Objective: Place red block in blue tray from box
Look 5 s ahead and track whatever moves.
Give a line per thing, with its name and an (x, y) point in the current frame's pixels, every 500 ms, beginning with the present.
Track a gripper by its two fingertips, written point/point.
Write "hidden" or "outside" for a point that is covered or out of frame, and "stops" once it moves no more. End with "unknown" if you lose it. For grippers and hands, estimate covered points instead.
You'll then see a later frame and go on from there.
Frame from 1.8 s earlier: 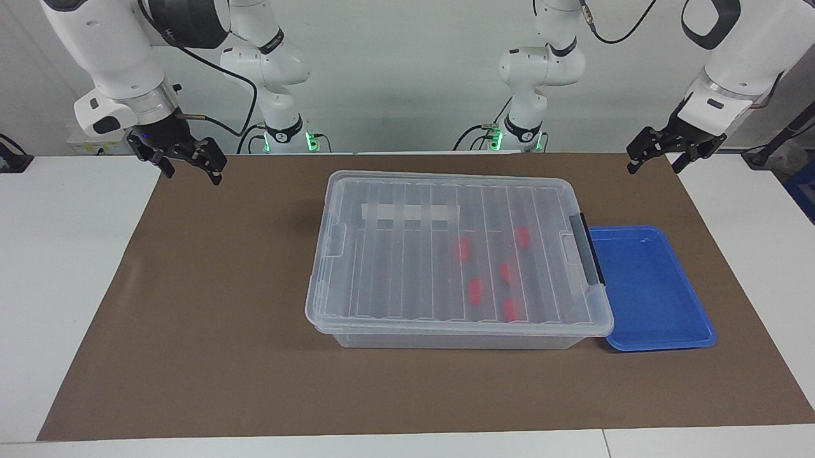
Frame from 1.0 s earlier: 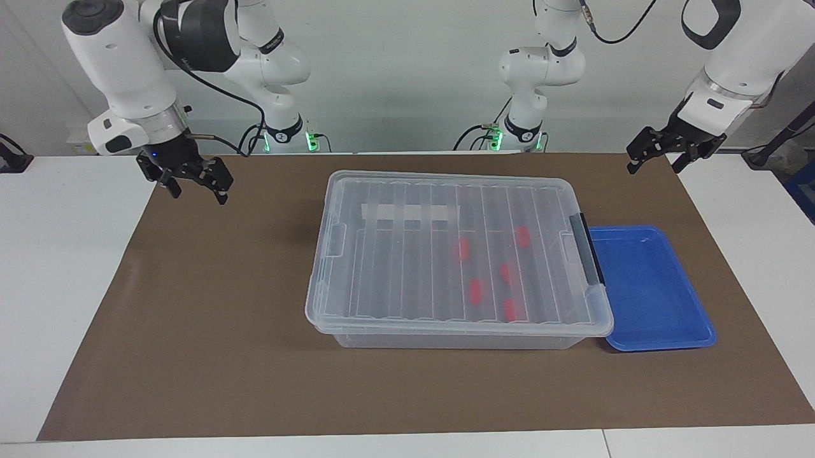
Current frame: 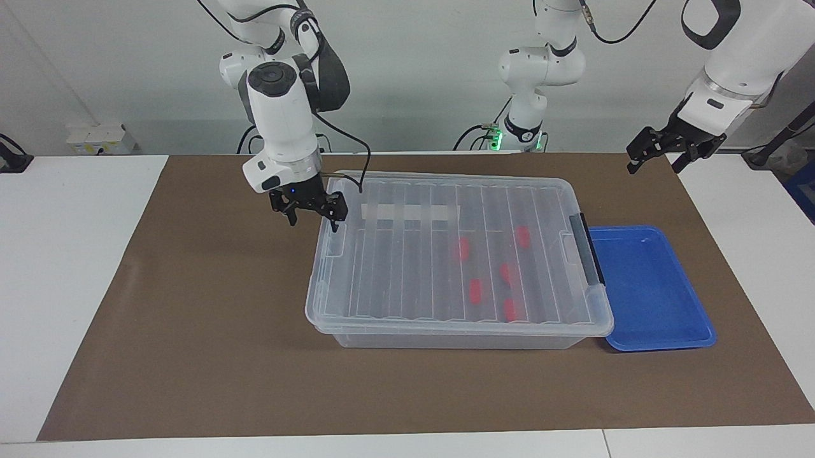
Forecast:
clear plastic box lid: (455, 251) (445, 250) (433, 249) (397, 249) (363, 249) (344, 249) (338, 249) stops
robot's left gripper: (634, 170)/(676, 169) (634, 170)/(676, 169) (634, 170)/(676, 169) (634, 170)/(676, 169) (634, 170)/(676, 169) (625, 165)/(667, 164) (565, 185)/(604, 178) (521, 227)/(558, 222) (504, 255)/(539, 251) (495, 271)/(528, 267) (495, 274)/(526, 271)
robot's right gripper: (295, 223)/(334, 229) (297, 217)/(335, 221) (270, 223)/(308, 223) (237, 228)/(277, 225) (203, 232)/(244, 225) (182, 234)/(224, 225) (180, 233)/(222, 225) (174, 233)/(216, 225) (173, 228)/(216, 222) (196, 195)/(241, 196) (196, 173)/(243, 179)

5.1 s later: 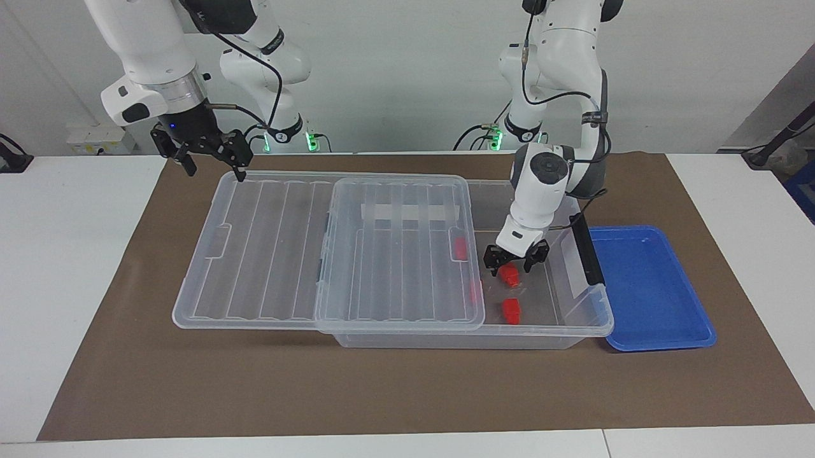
clear plastic box lid: (332, 249) (332, 249) (332, 249) (332, 249) (332, 249) (332, 249) (332, 249) (347, 249) (380, 249) (406, 248) (413, 248)
red block: (508, 274) (513, 272) (545, 243) (605, 221) (636, 240) (649, 254) (637, 264) (630, 270) stops
robot's left gripper: (495, 275)/(525, 271) (505, 273)/(517, 272) (531, 246)/(544, 244) (626, 204)/(641, 202) (673, 229)/(687, 229) (641, 250)/(655, 250) (629, 264)/(642, 263) (623, 270)/(636, 269) (620, 270)/(640, 269) (615, 260)/(651, 260) (615, 227)/(655, 230)
robot's right gripper: (194, 172)/(240, 178) (191, 168)/(236, 174) (193, 166)/(238, 173) (193, 167)/(238, 173) (194, 193)/(218, 197) (183, 223)/(183, 223) (193, 236)/(193, 237) (205, 237)/(205, 237) (248, 236)/(248, 236) (273, 232)/(273, 232) (294, 228)/(294, 228)

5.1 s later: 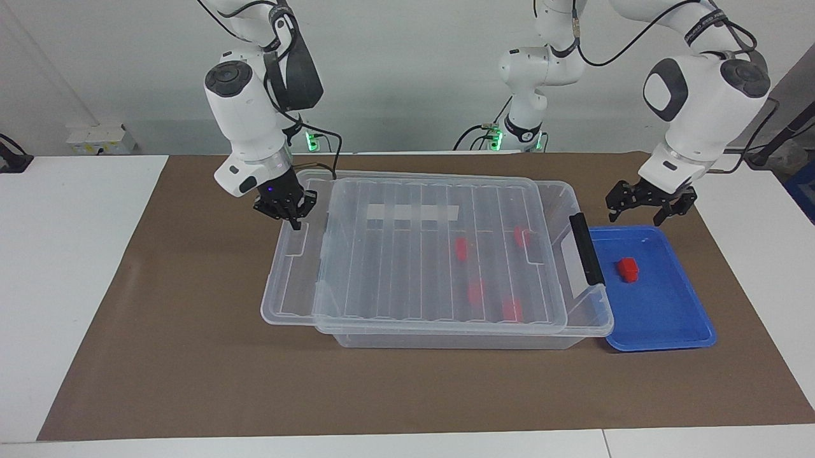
clear plastic box lid: (413, 248) (413, 248) (422, 248) (440, 248) (449, 250) stops
robot's left gripper: (615, 220)/(656, 223) (604, 209)/(647, 214) (616, 189)/(660, 193) (615, 186)/(659, 190) (619, 155)/(664, 161) stops
robot's right gripper: (297, 227)/(297, 227) (270, 238)/(270, 238) (283, 240)/(283, 240) (304, 236)/(304, 236) (313, 234)/(314, 234) (307, 230)/(307, 230) (242, 216)/(257, 218) (190, 181)/(234, 188) (173, 167)/(217, 175) (177, 166)/(223, 172) (179, 166)/(224, 172)

